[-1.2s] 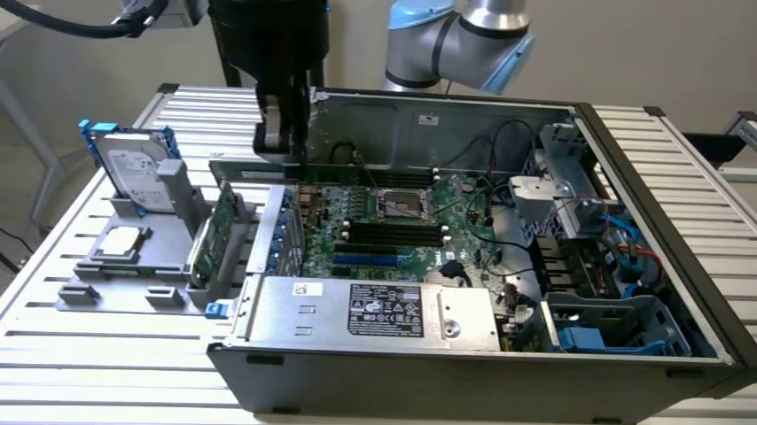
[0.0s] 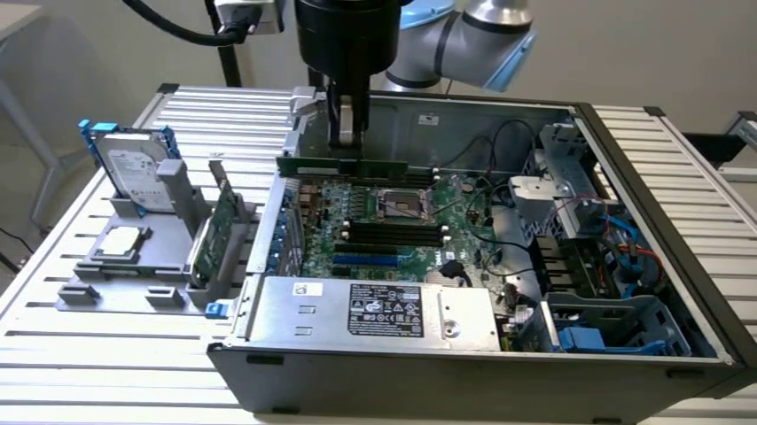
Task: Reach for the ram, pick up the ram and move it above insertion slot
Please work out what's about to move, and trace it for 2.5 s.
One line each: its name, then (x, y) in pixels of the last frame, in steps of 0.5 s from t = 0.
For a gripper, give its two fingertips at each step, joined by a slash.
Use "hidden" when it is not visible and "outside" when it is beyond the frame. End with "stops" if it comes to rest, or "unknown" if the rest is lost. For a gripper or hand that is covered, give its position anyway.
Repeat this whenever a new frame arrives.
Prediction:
green RAM stick: (342, 169) (355, 163) (365, 157) (375, 152) (390, 149) (399, 148)
gripper: (359, 170)/(359, 172) (370, 164)/(370, 166) (379, 158)/(379, 160) (388, 153)/(388, 155) (401, 149)/(401, 151) (415, 147)/(416, 149)

